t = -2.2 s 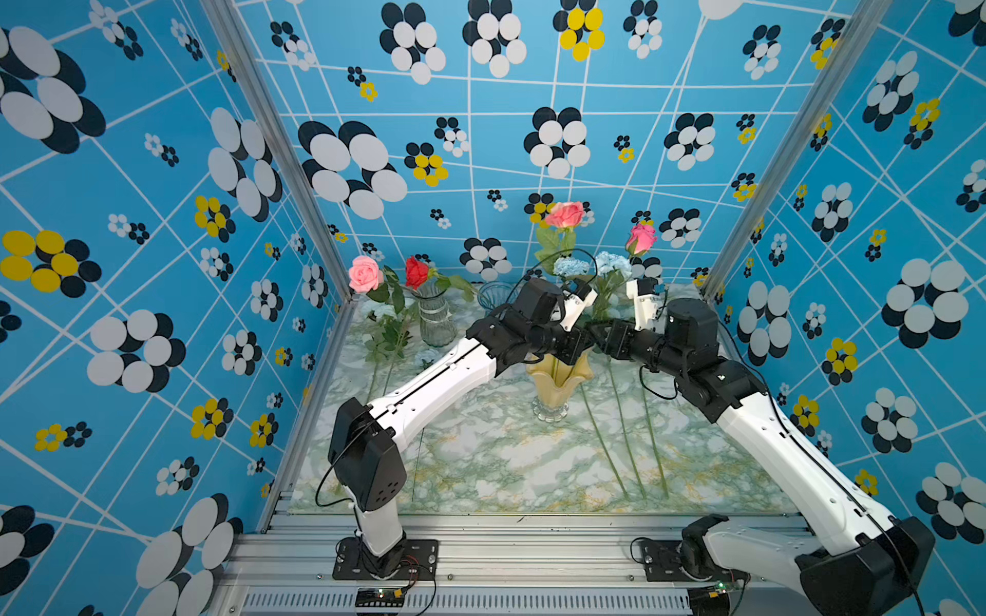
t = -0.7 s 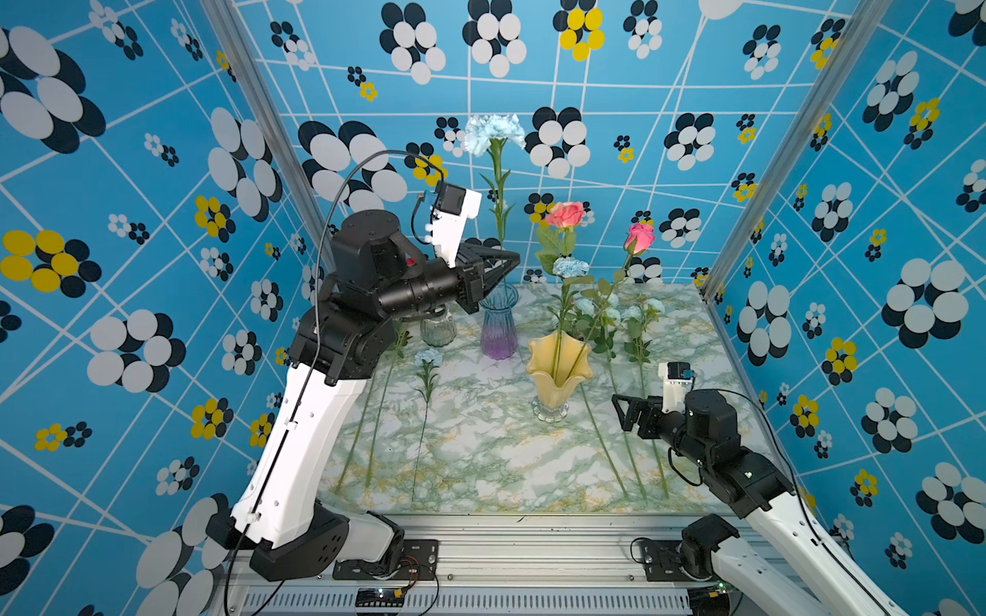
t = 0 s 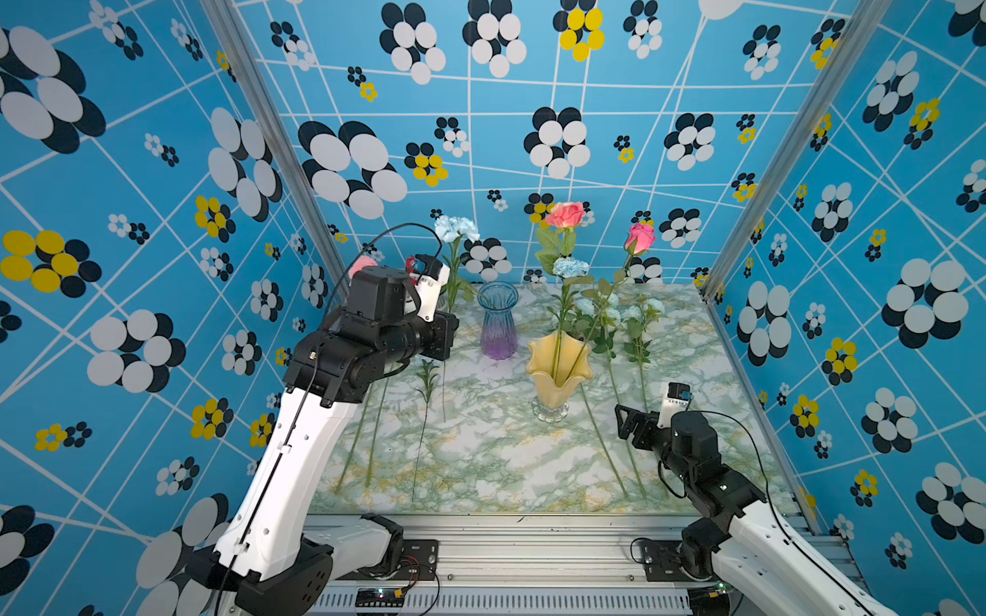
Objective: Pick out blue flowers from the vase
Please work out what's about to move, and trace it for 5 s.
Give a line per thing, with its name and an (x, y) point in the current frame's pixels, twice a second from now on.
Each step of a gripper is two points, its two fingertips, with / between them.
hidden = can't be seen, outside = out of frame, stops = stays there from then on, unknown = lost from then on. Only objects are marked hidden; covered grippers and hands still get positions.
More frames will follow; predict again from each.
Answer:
light blue carnation: (450, 308) (450, 343) (451, 379) (450, 400) (447, 410) stops
robot's left gripper: (457, 323)/(458, 323) (455, 371)/(456, 371) (457, 389)/(458, 389) (456, 399)/(456, 399) (451, 413)/(452, 413) (447, 419)/(448, 420) (441, 414)/(448, 414) (431, 388)/(455, 389) (447, 379)/(477, 386) (454, 408)/(489, 419) (456, 412)/(492, 425)
robot's right gripper: (617, 407)/(650, 414) (617, 406)/(649, 413) (616, 406)/(649, 412) (617, 405)/(649, 412) (617, 405)/(650, 411) (617, 405)/(650, 411) (617, 407)/(650, 413) (617, 407)/(650, 413) (615, 408)/(648, 415) (622, 397)/(656, 402) (625, 368)/(647, 368)

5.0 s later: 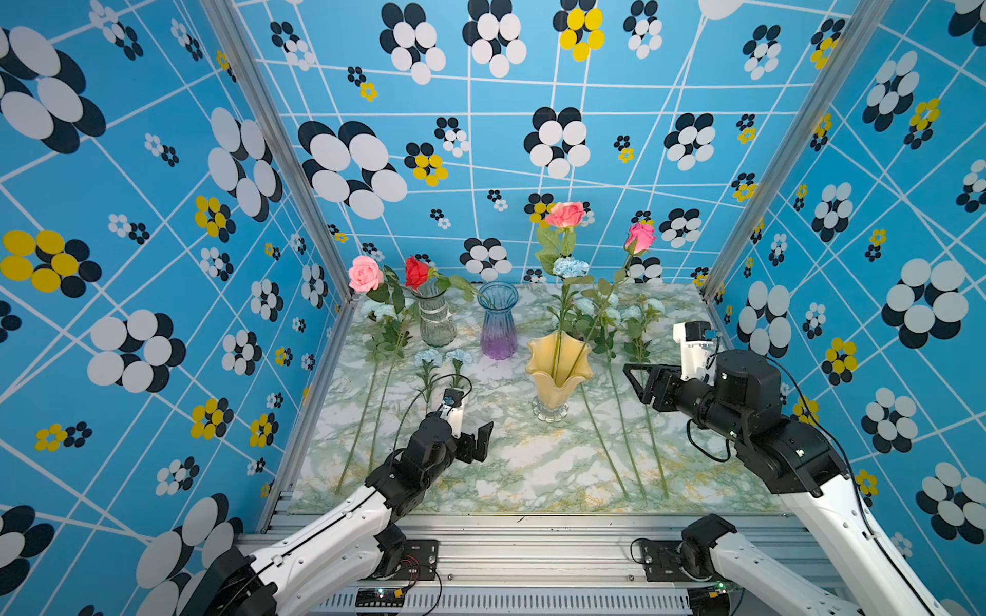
light blue carnation: (562, 323) (562, 323) (562, 323) (562, 323) (562, 323) (564, 322) (565, 320) (569, 315) (574, 314) (586, 301) (606, 275)
robot's left gripper: (456, 412)/(492, 425) (477, 414)/(506, 425) (480, 414)/(507, 425) (480, 413)/(507, 424) (480, 415)/(507, 425) (480, 415)/(507, 425) (480, 415)/(507, 425) (480, 415)/(507, 425) (478, 408)/(508, 418) (456, 371)/(485, 375) (476, 342)/(500, 345)
robot's right gripper: (625, 368)/(647, 368) (572, 351)/(592, 349) (565, 330)/(575, 329) (561, 327)/(568, 326) (561, 330)/(565, 329) (557, 330)/(560, 329) (558, 327)/(559, 327) (568, 317)/(569, 317) (573, 319)/(574, 319) (583, 304)/(584, 303) (599, 280)/(599, 280)

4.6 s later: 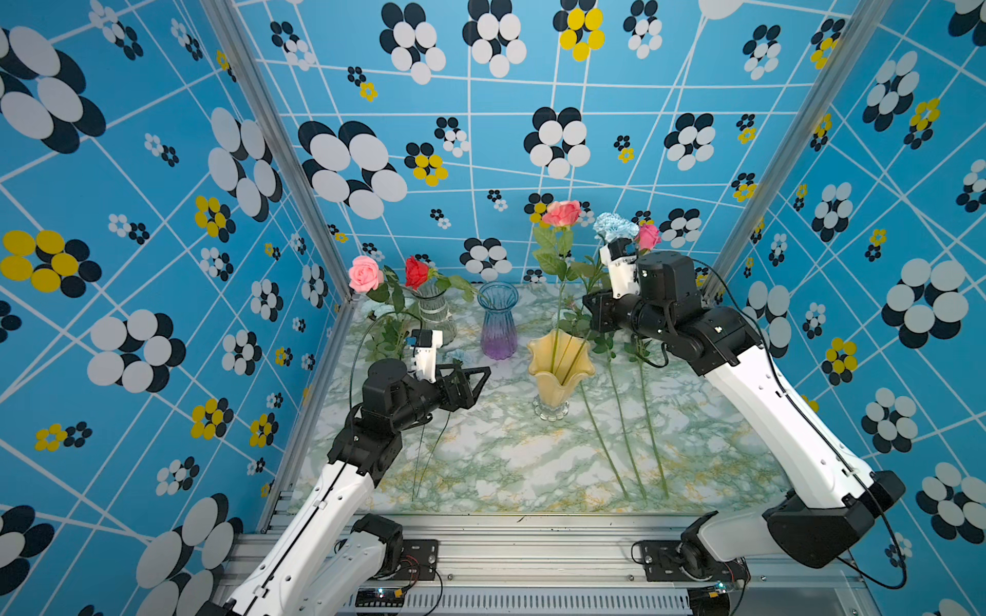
light blue carnation: (589, 297) (610, 269) (605, 276) (576, 309) (555, 328) (550, 336) (547, 340) (545, 342) (542, 348) (527, 346) (505, 348)
robot's left gripper: (460, 367)/(489, 370) (477, 342)/(501, 345) (487, 336)/(506, 336) (517, 322)/(532, 331) (536, 346)/(548, 354) (546, 364)/(552, 369) (548, 368)/(552, 372) (548, 369)/(549, 370) (546, 373)/(546, 373) (529, 371)/(530, 371) (507, 369)/(508, 370)
robot's right gripper: (584, 299)/(585, 299) (603, 276)/(604, 276) (603, 281)/(603, 280) (571, 327)/(572, 327) (551, 339)/(551, 339) (546, 344)/(546, 344) (542, 348)/(542, 348) (541, 349)/(541, 349) (542, 358)/(547, 352) (559, 375)/(578, 356) (595, 379)/(630, 360)

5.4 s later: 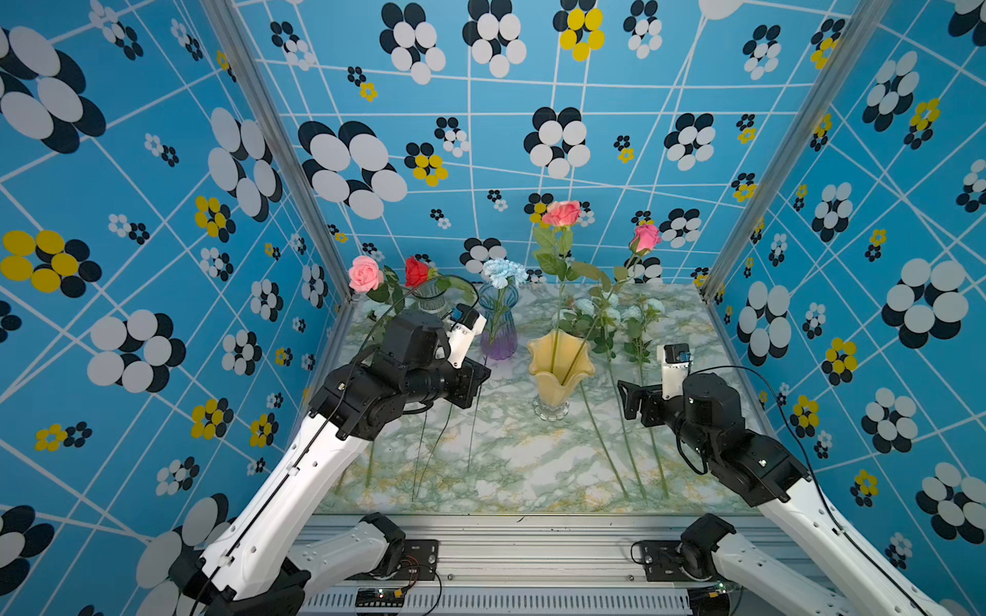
light blue carnation: (487, 354) (480, 385) (475, 407) (473, 416) stops
robot's left gripper: (489, 373)/(490, 374) (480, 400)/(481, 400) (479, 421)/(480, 421) (473, 432)/(474, 432) (469, 430)/(470, 430) (465, 423)/(475, 424) (464, 389)/(493, 393) (482, 364)/(517, 368) (515, 346)/(543, 353) (524, 353)/(543, 358) (531, 358)/(539, 360)
robot's right gripper: (620, 383)/(662, 377) (624, 401)/(665, 404) (624, 401)/(662, 406) stops

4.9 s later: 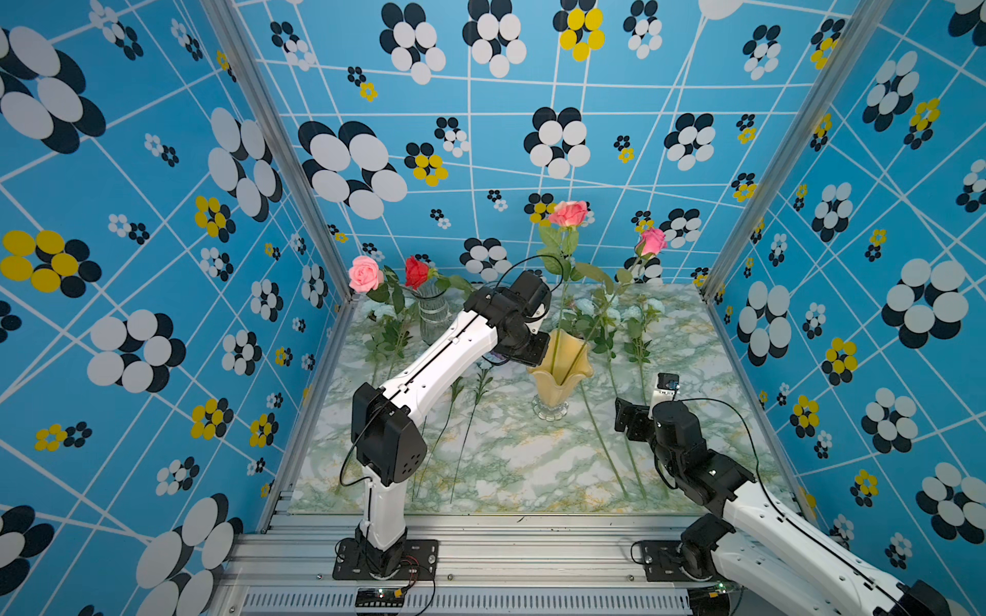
yellow fluted vase: (558, 373) (557, 370) (551, 362) (550, 346) (549, 332) (547, 324) stops
coral rose: (562, 286) (569, 285) (565, 279) (560, 265) (558, 253) (555, 246) stops
bright pink rosebud: (610, 305) (615, 308) (608, 301) (603, 284) (599, 271) (597, 262) stops
robot's left gripper: (530, 358)/(540, 360) (534, 358)/(539, 359) (527, 348)/(532, 349) (523, 331)/(527, 331) (530, 317)/(534, 317) (526, 308)/(529, 308) (527, 305)/(530, 305) (524, 296)/(545, 296) (534, 273)/(565, 276) (518, 302)/(559, 326) (433, 368)/(478, 385)
robot's right gripper: (618, 400)/(655, 404) (618, 400)/(655, 404) (618, 400)/(655, 404) (618, 400)/(654, 404) (617, 401)/(654, 405) (617, 402)/(653, 406) (617, 402)/(653, 406) (617, 402)/(653, 406) (617, 402)/(654, 406) (643, 374)/(686, 378) (652, 372)/(699, 376)

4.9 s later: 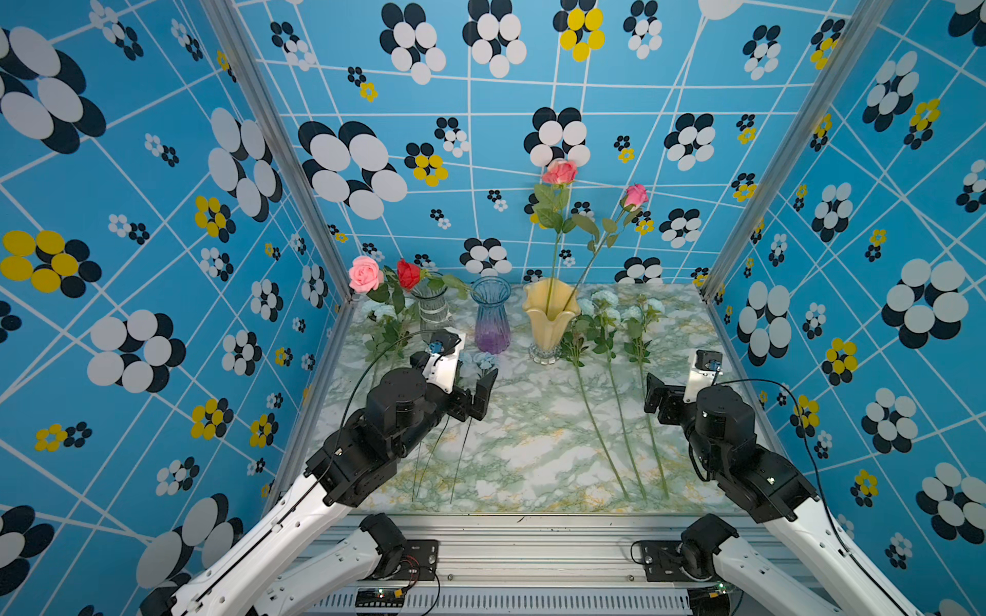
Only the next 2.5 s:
robot's left gripper: (452, 350)/(497, 371) (394, 399)/(438, 401) (378, 393)/(419, 392) (386, 387)/(422, 384) (397, 378)/(432, 379) (406, 370)/(441, 376)
robot's right gripper: (649, 375)/(695, 379) (648, 371)/(695, 375) (670, 375)/(714, 385) (667, 375)/(707, 383) (650, 369)/(688, 375) (645, 369)/(683, 374)

